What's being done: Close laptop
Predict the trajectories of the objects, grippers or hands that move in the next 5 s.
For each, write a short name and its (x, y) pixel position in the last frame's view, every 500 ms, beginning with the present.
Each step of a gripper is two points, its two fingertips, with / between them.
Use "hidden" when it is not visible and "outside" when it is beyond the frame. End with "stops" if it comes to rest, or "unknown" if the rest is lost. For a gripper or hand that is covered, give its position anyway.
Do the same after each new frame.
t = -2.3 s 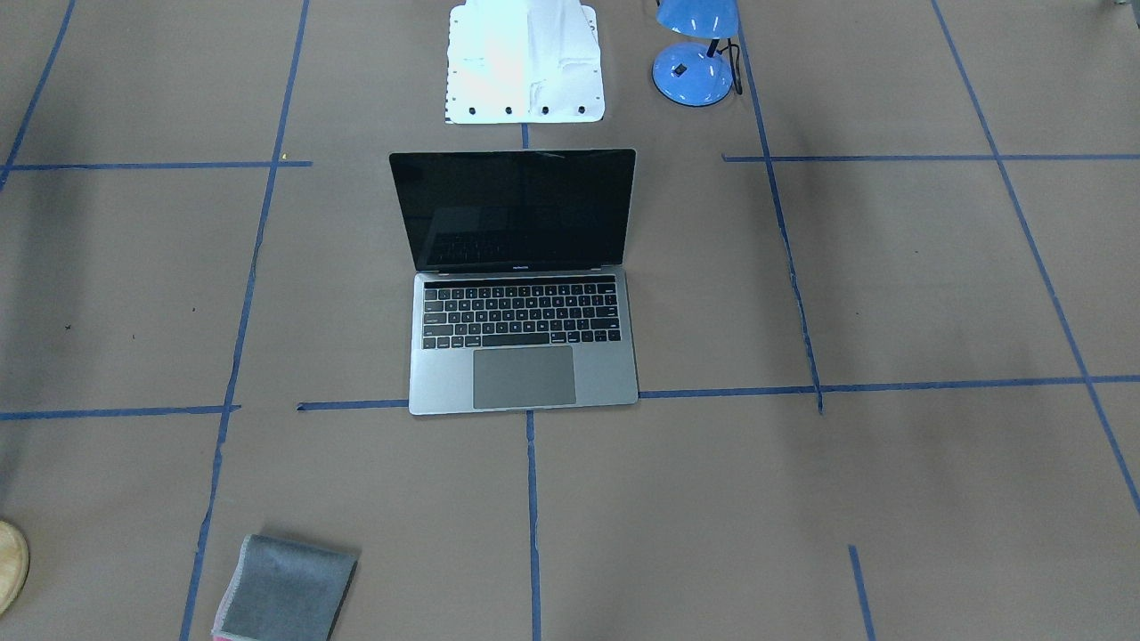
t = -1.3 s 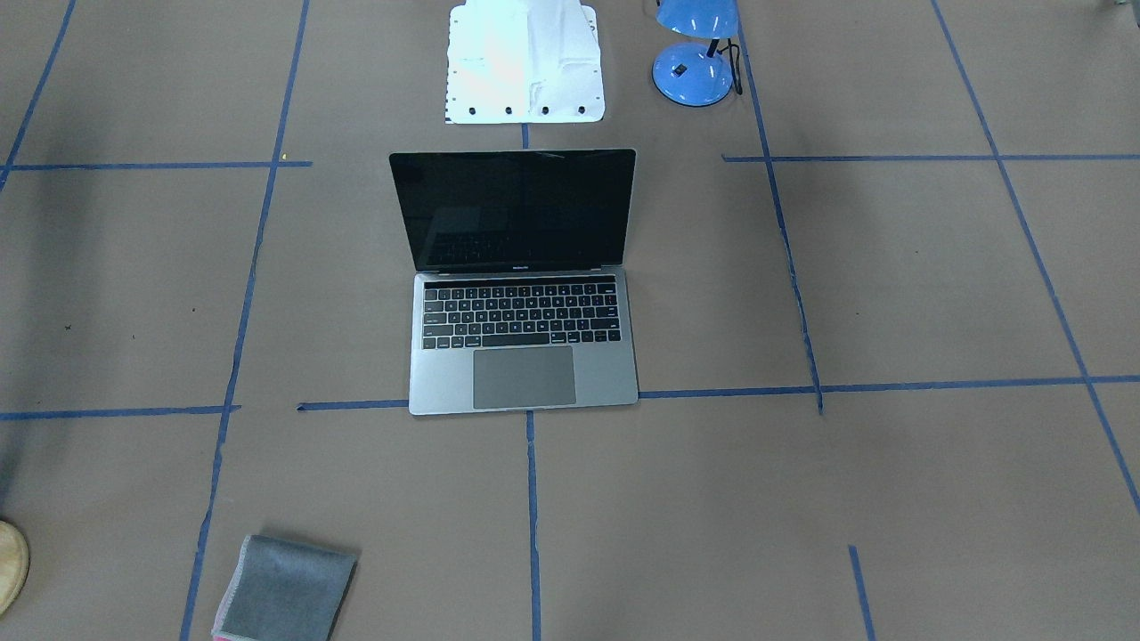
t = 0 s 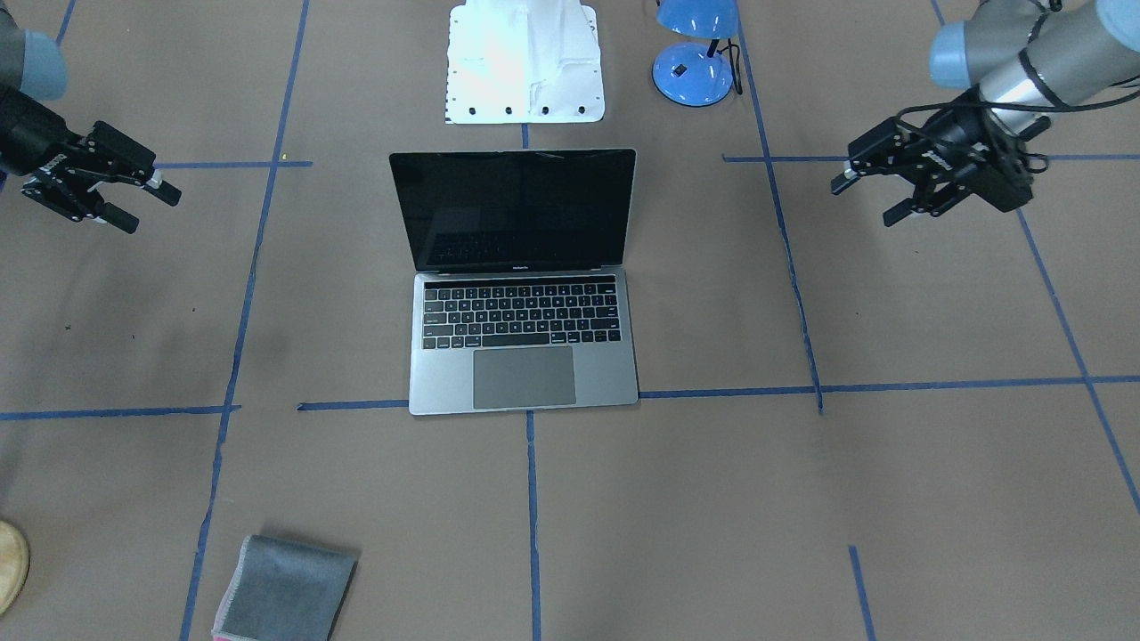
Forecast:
silver laptop: (518, 281) (518, 281) (518, 281) (518, 281) (518, 281) (518, 281) (518, 281) (518, 281) (518, 287) (518, 298) (521, 323)
robot's left gripper: (876, 223)/(828, 192) (737, 204)/(707, 180) (663, 171)/(663, 170) (631, 168)/(630, 168) (617, 171)/(617, 170) (616, 169)/(615, 169) (614, 168)/(614, 167) (614, 168)/(614, 168) (619, 179)/(619, 178) (621, 192)/(621, 192) (617, 225)/(616, 225)
robot's right gripper: (177, 200)/(137, 229) (240, 171)/(218, 191) (299, 148)/(298, 149) (351, 135)/(351, 136) (368, 139)/(367, 139) (375, 139)/(375, 140) (406, 142)/(406, 142) (412, 151)/(412, 151) (414, 180)/(414, 180) (417, 199)/(416, 200) (418, 237)/(418, 237)

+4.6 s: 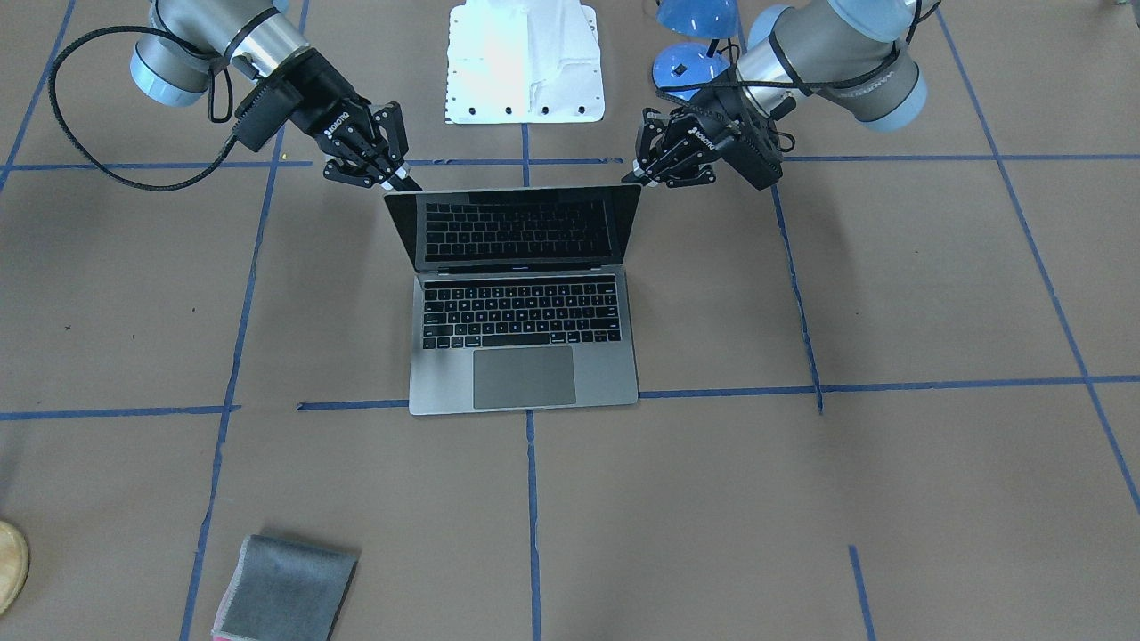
silver laptop: (518, 299) (521, 327) (522, 337) stops
robot's left gripper: (621, 195)/(621, 194) (616, 235)/(615, 234) (620, 288)/(619, 288) (620, 347)/(620, 347) (619, 367)/(619, 367) (678, 363)/(661, 363) (860, 327)/(789, 325) (1120, 290)/(1037, 278) outside outside outside
robot's right gripper: (415, 203)/(414, 203) (420, 242)/(420, 242) (429, 283)/(429, 284) (431, 356)/(431, 356) (427, 382)/(426, 382) (375, 386)/(343, 384) (208, 359)/(128, 362) outside outside outside outside

